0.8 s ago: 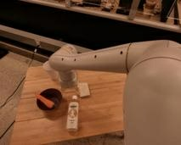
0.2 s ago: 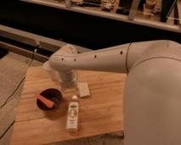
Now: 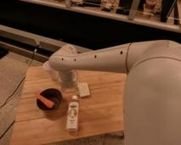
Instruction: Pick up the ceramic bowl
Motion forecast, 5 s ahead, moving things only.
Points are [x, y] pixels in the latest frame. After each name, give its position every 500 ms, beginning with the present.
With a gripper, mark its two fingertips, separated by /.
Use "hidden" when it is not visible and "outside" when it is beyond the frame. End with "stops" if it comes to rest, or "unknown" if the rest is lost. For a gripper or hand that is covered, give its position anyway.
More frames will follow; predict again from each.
robot's right gripper: [63, 96]/[81, 94] [63, 96]/[81, 94] [63, 96]/[81, 94] [63, 96]/[81, 94] [63, 96]/[81, 94] [63, 96]/[81, 94] [63, 96]/[81, 94] [60, 96]/[78, 93] [54, 96]/[71, 90] [52, 95]/[68, 88] [53, 97]/[68, 91]

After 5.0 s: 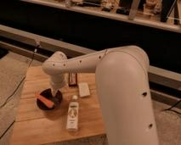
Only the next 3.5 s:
dark ceramic bowl: [49, 100] [49, 100] [49, 96] [47, 95] [44, 93] [43, 91] [42, 90] [42, 89]
orange carrot: [45, 101] [45, 101] [46, 95] [44, 94] [41, 93] [39, 91] [38, 89] [38, 88]
robot's right gripper: [53, 97]/[68, 91] [57, 97]/[66, 93] [61, 94]/[62, 93] [60, 94]/[61, 93] [57, 90]/[58, 90] [55, 88]/[57, 88] stops

